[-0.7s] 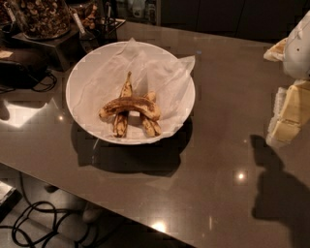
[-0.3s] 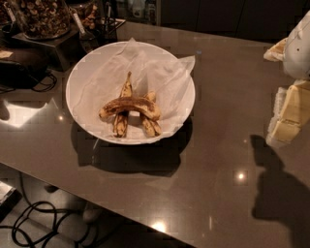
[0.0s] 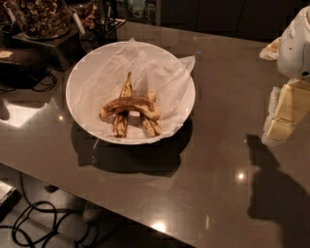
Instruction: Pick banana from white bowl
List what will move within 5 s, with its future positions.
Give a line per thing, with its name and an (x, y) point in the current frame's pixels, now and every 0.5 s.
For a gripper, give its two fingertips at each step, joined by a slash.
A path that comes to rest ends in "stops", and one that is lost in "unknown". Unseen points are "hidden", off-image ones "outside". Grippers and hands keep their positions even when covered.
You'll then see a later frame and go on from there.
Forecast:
robot gripper with yellow fingers: (270, 143)/(261, 56) (245, 143)/(229, 59) (237, 142)/(218, 57) (219, 139)/(206, 58) (208, 135)/(199, 57) (199, 131)/(194, 54) (186, 128)/(187, 52) (175, 125)/(180, 53) (169, 124)/(174, 56) (166, 118)/(170, 59) (159, 116)/(163, 63)

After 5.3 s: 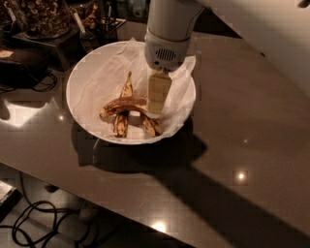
curved brown-spotted banana: (130, 106) (130, 106) (130, 106) (130, 106) (131, 106) (131, 106) (133, 103) (134, 102) (133, 102) (131, 110) (132, 126)
robot gripper with yellow fingers: (154, 116)/(156, 66) (145, 119)/(148, 73) (140, 122)/(142, 79) (138, 122)/(139, 85) (138, 118)/(139, 93) (138, 115)/(140, 98) (141, 112)/(143, 95) (142, 110)/(144, 94) (142, 109)/(144, 94) (140, 119)/(143, 102) (142, 139)/(146, 117)

